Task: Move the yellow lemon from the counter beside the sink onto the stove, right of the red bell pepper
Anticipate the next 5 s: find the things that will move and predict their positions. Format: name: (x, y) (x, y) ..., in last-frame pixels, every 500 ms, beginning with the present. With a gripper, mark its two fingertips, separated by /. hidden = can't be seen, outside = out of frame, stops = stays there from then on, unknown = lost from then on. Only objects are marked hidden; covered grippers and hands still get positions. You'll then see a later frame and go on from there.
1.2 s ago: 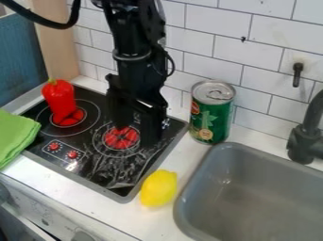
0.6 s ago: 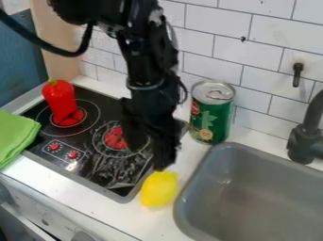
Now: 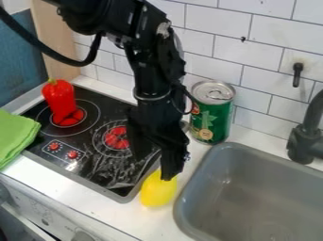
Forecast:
yellow lemon: (159, 188) (153, 183) (125, 156) (96, 129) (67, 102) (71, 108) (88, 104) (94, 103) (99, 103) (101, 103) (105, 102)
black robot gripper: (140, 159)/(168, 179) (141, 167)/(167, 186) (112, 146)/(140, 163) (83, 125)/(112, 139) (55, 105)/(85, 116) (59, 110)/(88, 120) (77, 104)/(101, 112) (81, 106)/(107, 113) (85, 106)/(111, 113) (86, 106)/(114, 116) (94, 100)/(120, 110)

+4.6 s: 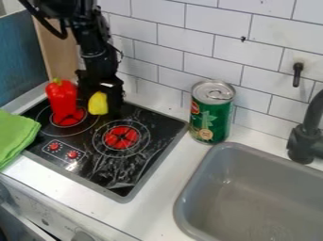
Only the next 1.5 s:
black robot gripper: (86, 107)/(115, 117) (96, 99)/(122, 108) (103, 93)/(127, 103) (105, 92)/(130, 102)

